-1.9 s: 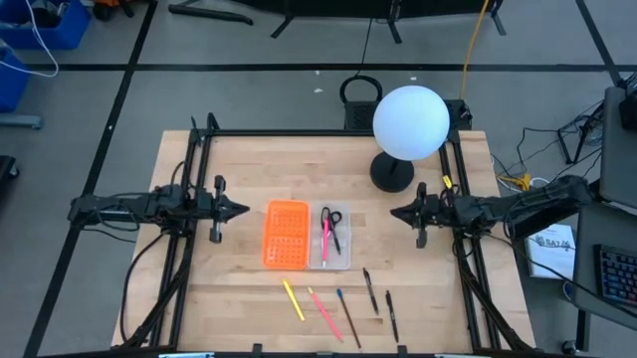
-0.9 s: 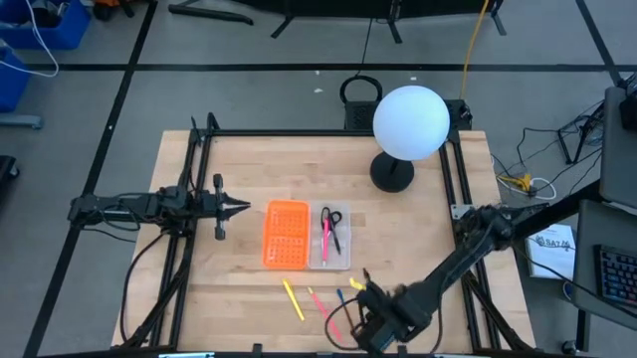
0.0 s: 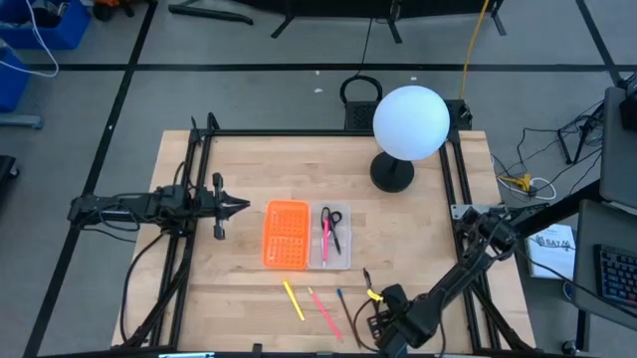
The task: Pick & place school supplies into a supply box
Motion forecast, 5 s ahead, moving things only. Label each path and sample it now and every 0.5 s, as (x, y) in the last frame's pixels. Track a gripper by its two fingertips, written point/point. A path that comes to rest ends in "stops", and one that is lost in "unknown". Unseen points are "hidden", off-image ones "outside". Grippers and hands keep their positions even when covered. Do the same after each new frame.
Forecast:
robot's left gripper: (251, 202)/(251, 205) (251, 202)/(251, 205) (251, 203)/(251, 206) (251, 204)/(251, 207) (251, 203)/(251, 206) (251, 202)/(251, 205) (251, 202)/(251, 205) (251, 202)/(251, 205) (249, 193)/(250, 196) (248, 189)/(249, 192) (254, 207)/(255, 210)
robot's right gripper: (390, 319)/(401, 315) (397, 315)/(403, 312) (394, 311)/(395, 311) (372, 273)/(373, 272) (329, 233)/(330, 233) (318, 235)/(319, 235) (319, 233)/(320, 233) (318, 234)/(321, 232) (337, 210)/(338, 209) (370, 217)/(370, 217) (377, 222)/(377, 222)

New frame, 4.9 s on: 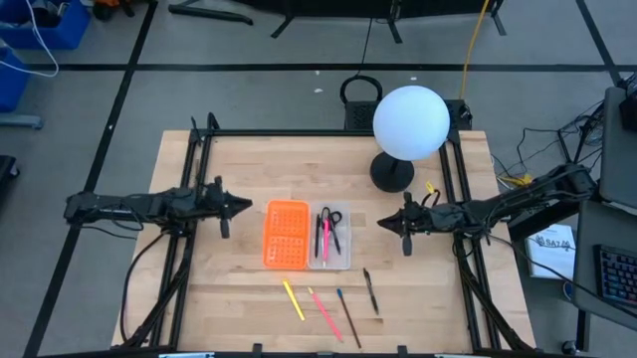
yellow marker: (294, 299) (294, 299) (294, 299) (294, 299) hidden hidden hidden (293, 284) (310, 262) (324, 239) hidden
robot's left gripper: (253, 201)/(253, 204) (257, 213)/(257, 214) (264, 224)/(264, 224) (283, 284)/(282, 287) (302, 300)/(292, 312) (301, 298)/(292, 309) (295, 305)/(294, 307) (294, 296)/(292, 297) (314, 268)/(312, 269) (326, 242)/(324, 242) (324, 236)/(323, 236)
robot's right gripper: (377, 221)/(377, 221) (389, 220)/(389, 219) (404, 212)/(404, 212) (403, 214)/(403, 214) (403, 214)/(403, 214) (403, 214)/(403, 214) stops

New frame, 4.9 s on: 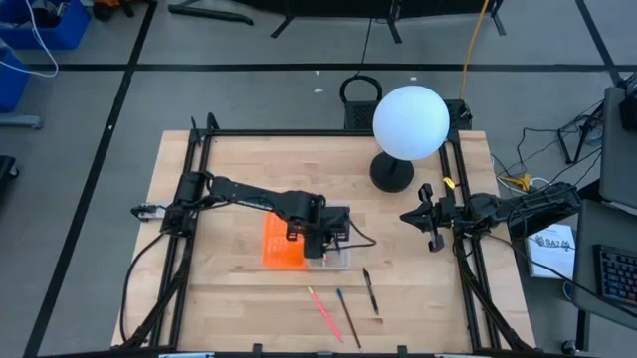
robot's left gripper: (326, 239)/(324, 239) (313, 231)/(312, 231) (316, 226)/(310, 226) (303, 217)/(303, 218) (270, 205)/(270, 205) (267, 212)/(267, 212) (256, 216)/(256, 216) (245, 213)/(245, 214) (247, 204)/(247, 204) (247, 203)/(246, 206) (246, 198)/(246, 201)
robot's right gripper: (399, 218)/(399, 218) (399, 218)/(399, 218) (399, 218)/(399, 218) (400, 217)/(400, 217) (399, 217)/(399, 217) (399, 217)/(399, 217) (395, 213)/(395, 213) (395, 207)/(395, 207) (365, 242)/(365, 242) (357, 289)/(357, 289) (365, 300)/(367, 299)

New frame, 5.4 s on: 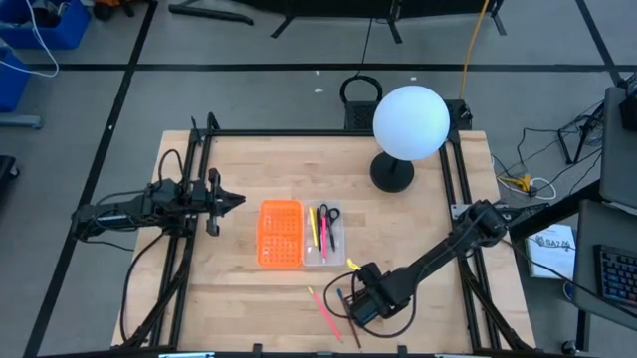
black pen: hidden (370, 291) (373, 289) hidden hidden (323, 236) (323, 228) (317, 227) stops
robot's right gripper: (366, 299)/(377, 294) (372, 295)/(381, 290) (382, 293)/(384, 292) (367, 280)/(368, 279) (330, 241)/(330, 241) (321, 240)/(322, 239) (323, 228)/(324, 227) (323, 230)/(324, 230) (320, 227)/(324, 226) (341, 213)/(343, 209) (381, 202)/(381, 202)

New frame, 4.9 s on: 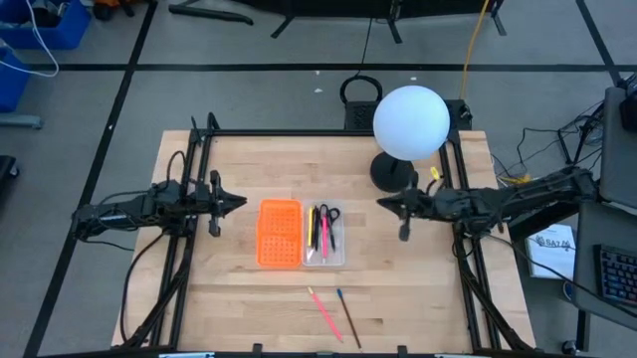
robot's left gripper: (247, 199)/(247, 202) (247, 199)/(247, 202) (258, 210)/(258, 212) (281, 214)/(281, 217) (300, 255)/(300, 258) (332, 291)/(328, 298) (324, 290)/(315, 302) (316, 286)/(306, 295) (320, 292)/(310, 299) (314, 292)/(304, 300) (314, 291)/(304, 297)
robot's right gripper: (377, 200)/(377, 199) (386, 209)/(386, 209) (389, 214)/(389, 214) (400, 225)/(400, 225) (414, 226)/(414, 226) (412, 227)/(412, 227) stops

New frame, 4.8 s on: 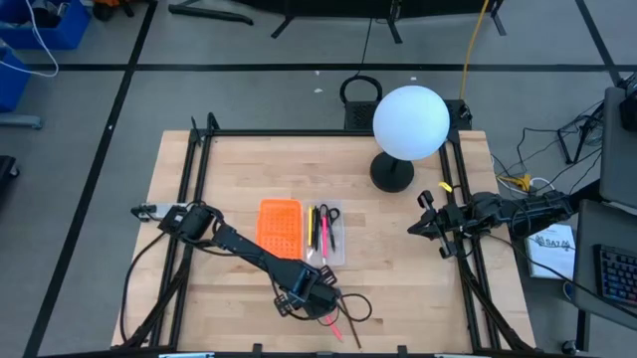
pink pencil: (325, 314) (327, 311) (328, 308) (327, 280) (322, 247) (319, 227) (315, 225) (314, 225) hidden hidden (313, 228)
robot's left gripper: (314, 290)/(303, 297) (312, 294)/(307, 296) (316, 289)/(315, 290) (317, 263)/(317, 263) (318, 225)/(318, 225) (314, 210)/(314, 210) (312, 207)/(311, 207) (311, 213)/(310, 213) (314, 201)/(308, 202) (341, 257)/(335, 259) (358, 287)/(353, 291)

